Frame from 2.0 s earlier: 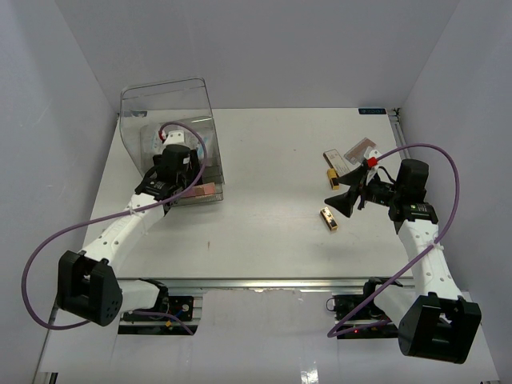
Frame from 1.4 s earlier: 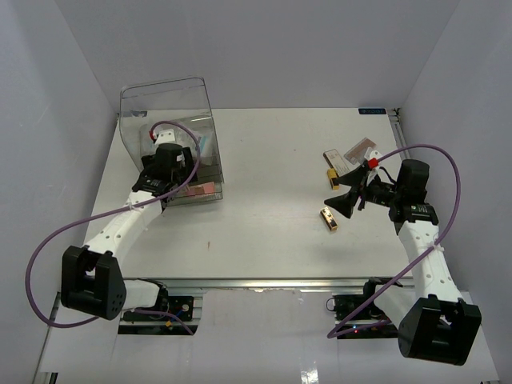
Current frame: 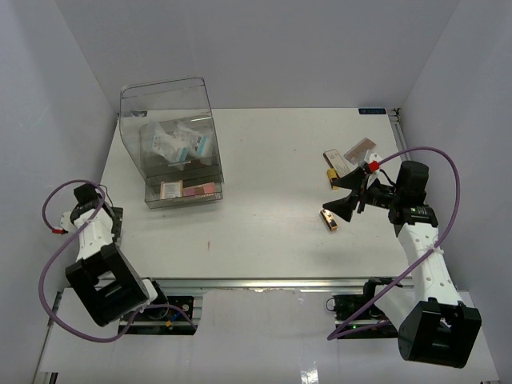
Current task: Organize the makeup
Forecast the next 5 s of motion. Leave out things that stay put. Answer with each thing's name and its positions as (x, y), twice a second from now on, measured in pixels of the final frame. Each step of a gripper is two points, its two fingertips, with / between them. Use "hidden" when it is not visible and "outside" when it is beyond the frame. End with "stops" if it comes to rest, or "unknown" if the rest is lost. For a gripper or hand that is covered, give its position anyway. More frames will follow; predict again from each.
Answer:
small clear palette with round pans: (112, 235) (112, 235) (112, 235) (112, 235) (113, 233) (117, 231) (119, 224) (132, 202) (166, 180) (172, 185) (176, 188)
robot's left gripper: (115, 249)/(118, 224) (113, 254)/(114, 230) (114, 248)/(116, 223) (116, 246)/(117, 222) (113, 245)/(114, 222) (113, 244)/(115, 223) (123, 239)/(125, 218) (121, 219)/(125, 198) (157, 185)/(171, 170) (161, 180)/(179, 171) (158, 184)/(181, 176)

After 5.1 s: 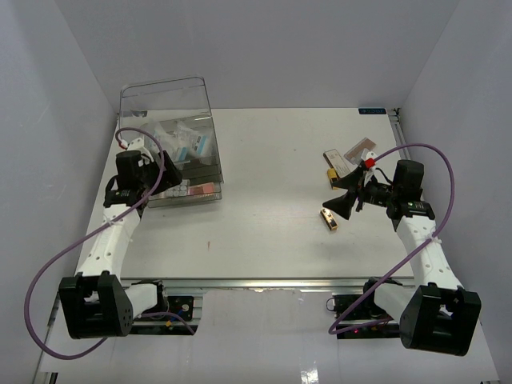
long palette with beige label: (338, 164) (338, 164) (338, 164) (338, 164) (338, 164) (338, 164) (340, 168) (337, 166) (327, 197) (322, 213) (320, 212)
robot's left gripper: (158, 182)/(181, 174) (168, 177)/(190, 175) (170, 178)/(192, 178) (169, 177)/(192, 178) (169, 177)/(191, 178) (169, 177)/(191, 178) (189, 179)/(206, 186) (228, 191)/(238, 202) (270, 204)/(283, 210) (298, 203)/(311, 208) (310, 207)/(314, 209)
robot's right gripper: (323, 202)/(332, 184) (333, 196)/(350, 185) (340, 164)/(360, 159) (324, 161)/(342, 158) (324, 161)/(343, 157) (326, 163)/(344, 157) (329, 164)/(341, 159) (330, 157)/(341, 148) (316, 208)/(321, 193) (314, 220)/(318, 204) (312, 220)/(316, 204)

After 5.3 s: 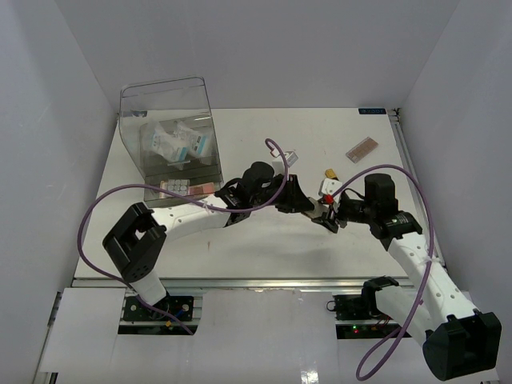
clear organizer drawer: (183, 191) (183, 191) (183, 191) (183, 191) (183, 191) (182, 190) (180, 189) (180, 188) (178, 185) (176, 183) (174, 180)
white and blue plastic packet: (169, 145) (169, 145) (169, 145) (169, 145) (169, 145) (168, 144) (166, 142) (167, 141) (167, 138) (168, 135) (168, 132)
long palette with beige label: (318, 212) (274, 204) (218, 186) (196, 179) (194, 179) (196, 178) (196, 176) (196, 177) (195, 179) (192, 178) (190, 177)
robot's left gripper: (311, 207)/(313, 207) (272, 206)/(274, 206) (199, 181)/(201, 180) (182, 179)/(184, 178) (183, 180)/(185, 178) (185, 178)/(187, 176) (183, 175)/(185, 173) (185, 179)/(186, 178) (182, 179)/(185, 176) (176, 182)/(185, 174) (172, 179)/(185, 170)
robot's right gripper: (312, 219)/(317, 202) (313, 220)/(323, 193) (316, 217)/(326, 191) stops

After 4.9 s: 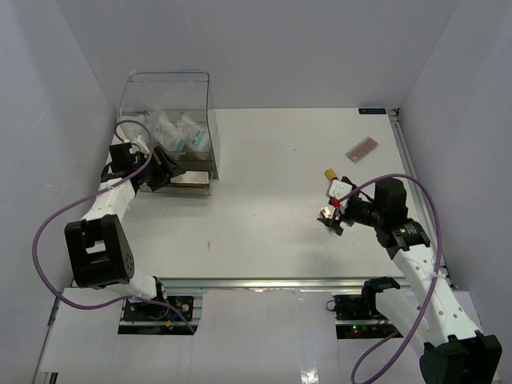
pinkish-brown eyeshadow palette: (361, 150) (361, 150) (361, 150) (361, 150) (361, 150) (361, 150) (361, 150) (361, 150) (363, 157) (348, 169) (290, 171)
robot's left gripper: (173, 180)/(185, 171) (168, 178)/(183, 168) (158, 175)/(175, 164) (154, 170)/(172, 159) (157, 177)/(177, 171) (156, 178)/(177, 173) (156, 177)/(177, 173) (156, 177)/(177, 173) (161, 175)/(181, 174) (191, 180)/(205, 182) (195, 180)/(211, 183)
robot's right gripper: (317, 218)/(327, 192) (317, 218)/(327, 192) (317, 218)/(327, 192) (319, 213)/(332, 189) (332, 171)/(356, 165) (347, 138)/(369, 145) (349, 147)/(369, 155) (352, 147)/(371, 157) (356, 151)/(368, 157) (347, 160)/(361, 160) (294, 201)/(298, 186)

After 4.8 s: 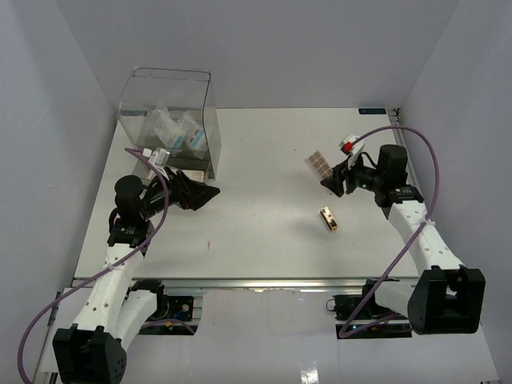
clear organizer drawer: (170, 175) (170, 175) (170, 175) (170, 175) (170, 175) (170, 175) (170, 175) (170, 175) (170, 175) (174, 163) (177, 153)
small clear palette with round pans: hidden (163, 173) (163, 173) (163, 173) (163, 173) (163, 173) (163, 173) (163, 173) (163, 173) (167, 162) hidden
long palette with beige label: (185, 177) (185, 177) (185, 177) (185, 177) (185, 177) (185, 177) (185, 177) (185, 177) (185, 177) (189, 166) hidden
pinkish-brown eyeshadow palette: (322, 168) (226, 176) (179, 165) (172, 160) (178, 162) (184, 164) (186, 164) (186, 164) (186, 164) hidden hidden
robot's left gripper: (206, 184)/(218, 189) (163, 175)/(186, 176) (138, 192)/(164, 187) (135, 200)/(161, 196) (136, 202)/(162, 198) (148, 199)/(172, 196) (180, 208)/(189, 201) (172, 205)/(174, 201) (162, 199)/(164, 194) (161, 189)/(165, 174) (166, 177)/(172, 159)
robot's right gripper: (320, 181)/(330, 170) (246, 192)/(244, 175) (185, 177)/(185, 162) (178, 169)/(179, 153) (177, 172)/(180, 153) (184, 177)/(185, 155) (265, 189)/(265, 186) (310, 179)/(310, 178) (314, 176)/(314, 176) stops

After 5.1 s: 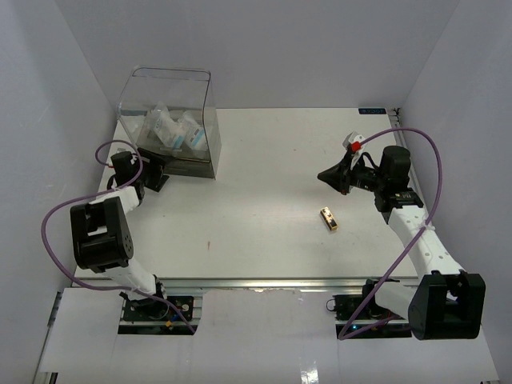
clear organizer drawer: (178, 158) (178, 158) (178, 158) (178, 158) (178, 158) (178, 158) (178, 158) (181, 176) (182, 181) stops
robot's left gripper: (167, 175)/(172, 158) (161, 170)/(167, 153) (166, 176)/(168, 170) (169, 176)/(172, 165) (171, 174)/(173, 163) (174, 172)/(175, 166) (175, 169)/(175, 168) (175, 190)/(175, 188) (178, 202)/(180, 192) (173, 198)/(180, 185) (189, 202)/(196, 191)
robot's right gripper: (318, 175)/(318, 174) (318, 176)/(318, 175) (318, 175)/(319, 175) (319, 175)/(320, 174) (319, 175)/(320, 175) (319, 175)/(320, 175) (320, 176)/(320, 175) (320, 175)/(321, 175) (322, 175)/(322, 174) (321, 181)/(324, 176) (330, 184)/(339, 178)

